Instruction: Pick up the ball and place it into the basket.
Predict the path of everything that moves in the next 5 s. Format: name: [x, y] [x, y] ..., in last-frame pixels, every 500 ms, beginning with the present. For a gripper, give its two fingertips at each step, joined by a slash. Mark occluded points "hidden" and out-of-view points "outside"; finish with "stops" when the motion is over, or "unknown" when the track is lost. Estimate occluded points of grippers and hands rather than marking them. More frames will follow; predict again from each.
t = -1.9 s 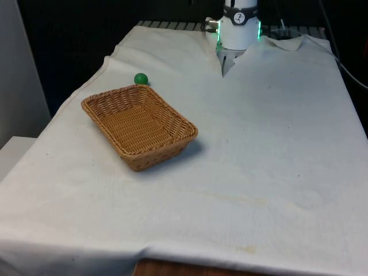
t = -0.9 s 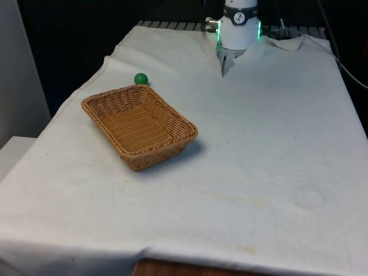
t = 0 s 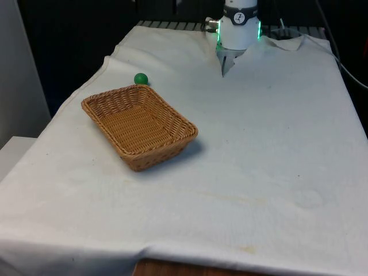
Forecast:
black two-finger gripper: [137, 12]/[174, 14] [128, 18]/[163, 19] [121, 22]/[155, 24] [120, 30]/[153, 32] [123, 39]/[154, 41] [124, 45]/[154, 47] [126, 50]/[155, 51] [128, 52]/[157, 53] [127, 54]/[156, 56] [125, 56]/[153, 58] [126, 60]/[154, 62]

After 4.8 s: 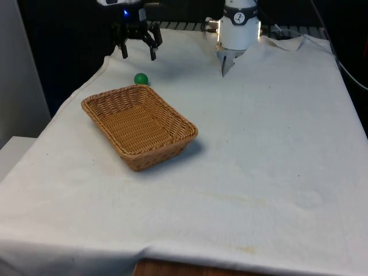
green ball: [141, 80] [141, 80] [141, 80] [141, 80] [141, 80] [141, 80] [140, 80] [137, 78] [133, 73] [130, 66] [132, 62]
black two-finger gripper: [125, 58]/[154, 60] [127, 61]/[156, 64] [129, 64]/[157, 67] [130, 69]/[157, 73] [129, 75]/[156, 80] [126, 79]/[152, 85] [124, 82]/[147, 86] [124, 81]/[142, 84] [123, 78]/[137, 81] [121, 72]/[135, 73] [122, 68]/[137, 70]

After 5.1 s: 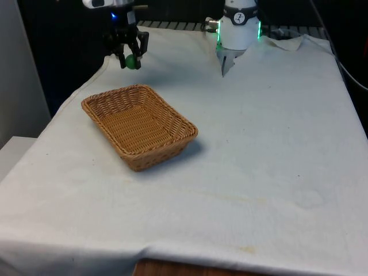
green ball: [132, 62] [139, 63] [145, 64] [150, 64] [153, 69] [155, 83] [152, 105] [151, 117] [156, 120] [152, 117] [147, 112]
black two-finger gripper: [123, 68]/[138, 69] [129, 70]/[145, 70] [135, 72]/[152, 70] [140, 72]/[158, 69] [143, 77]/[162, 74] [145, 93]/[164, 89] [142, 113]/[160, 110] [140, 125]/[159, 123] [134, 124]/[166, 120] [141, 114]/[177, 109] [155, 102]/[194, 95]

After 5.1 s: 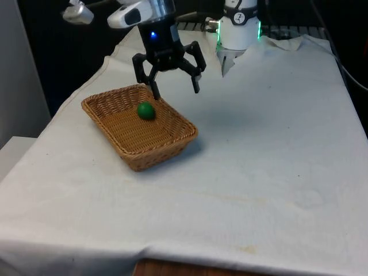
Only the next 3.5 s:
black two-finger gripper: [158, 99]/[197, 93] [169, 98]/[209, 89] [181, 83]/[222, 72] [193, 69]/[233, 56] [200, 62]/[240, 50] [199, 62]/[239, 53] [193, 62]/[234, 56] [191, 61]/[231, 57]

